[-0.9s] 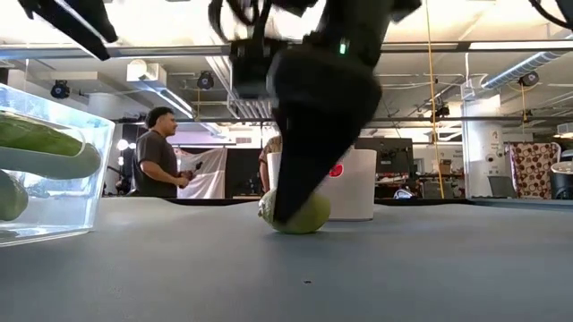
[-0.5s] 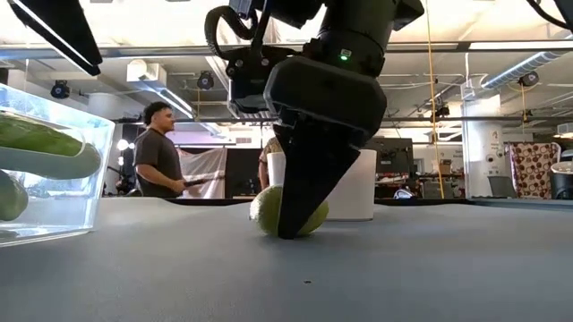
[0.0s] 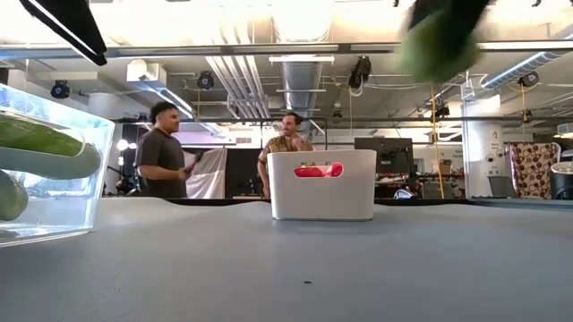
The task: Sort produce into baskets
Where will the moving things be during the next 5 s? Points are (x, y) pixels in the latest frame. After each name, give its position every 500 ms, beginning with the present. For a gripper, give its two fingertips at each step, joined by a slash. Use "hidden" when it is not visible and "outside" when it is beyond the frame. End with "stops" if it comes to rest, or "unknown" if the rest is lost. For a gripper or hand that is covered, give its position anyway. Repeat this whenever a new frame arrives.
robot's left gripper: (104, 64)/(104, 54) (124, 37)/(128, 17) (142, 14)/outside outside (161, 29)/outside (141, 49)/(119, 10) (153, 67)/(137, 34) (153, 67)/(140, 39) (153, 83)/(137, 58) (148, 91)/(123, 66) (149, 97)/(125, 71)
robot's right gripper: (422, 91)/(416, 105) outside outside outside/(472, 42) outside (440, 15)/(439, 15) outside (481, 24)/(481, 24) (458, 54)/(458, 55) (460, 100)/(460, 100) (460, 102)/(460, 102)

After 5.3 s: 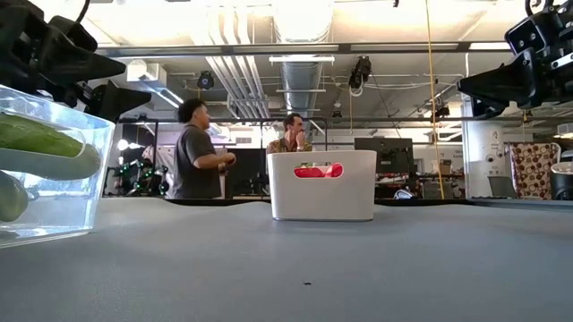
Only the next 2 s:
robot's left gripper: (149, 98)/(125, 73) (149, 98)/(125, 73) (149, 94)/(125, 68) (150, 87)/(125, 59) (150, 86)/(125, 59)

